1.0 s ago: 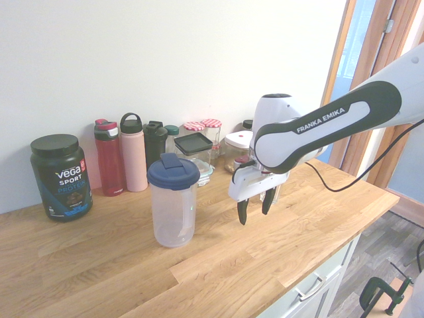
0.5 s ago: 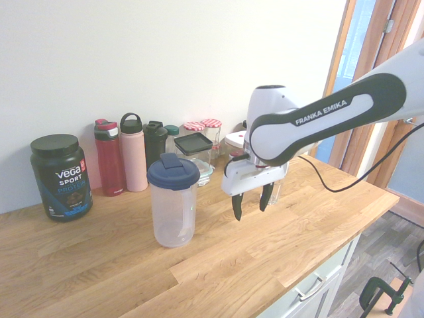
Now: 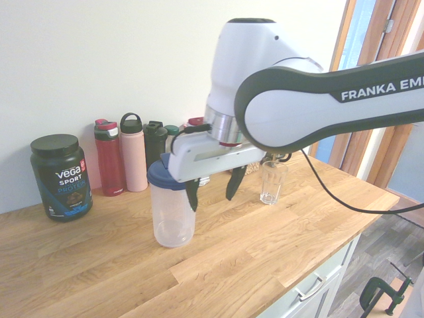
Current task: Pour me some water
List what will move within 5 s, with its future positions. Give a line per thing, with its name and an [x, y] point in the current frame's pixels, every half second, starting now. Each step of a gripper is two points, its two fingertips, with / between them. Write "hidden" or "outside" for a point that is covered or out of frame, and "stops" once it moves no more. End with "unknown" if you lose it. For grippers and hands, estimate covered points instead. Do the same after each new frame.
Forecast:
clear pitcher with blue lid: [174, 201] [174, 201] [174, 201] [174, 202] [172, 202] [188, 193] [252, 161] [292, 169] [317, 171] [319, 164] [321, 157]
robot gripper: [195, 211]/[229, 200] [171, 219]/[205, 206] [178, 217]/[204, 209] [183, 218]/[198, 213] [183, 220]/[194, 216] [200, 201]/[212, 196] [272, 164]/[279, 162] [315, 168]/[316, 165] [341, 166]/[338, 163] [341, 157]/[337, 154] [340, 147]/[337, 145]

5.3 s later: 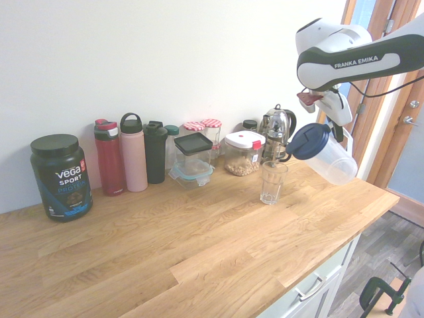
clear pitcher with blue lid: [323, 153] [318, 154] [314, 154] [319, 149] [329, 139] [293, 148] [253, 159] [186, 175] [160, 191] [157, 198] [155, 204]
robot gripper: [340, 142]/[337, 140] [335, 143]/[332, 141] [331, 144]/[328, 142] [337, 140]/[334, 138] [350, 133]/[347, 131] [312, 148]/[315, 147] [267, 165]/[276, 163] [191, 187]/[205, 183] [163, 202]/[176, 198] [161, 208]/[173, 204] [158, 215]/[170, 210]

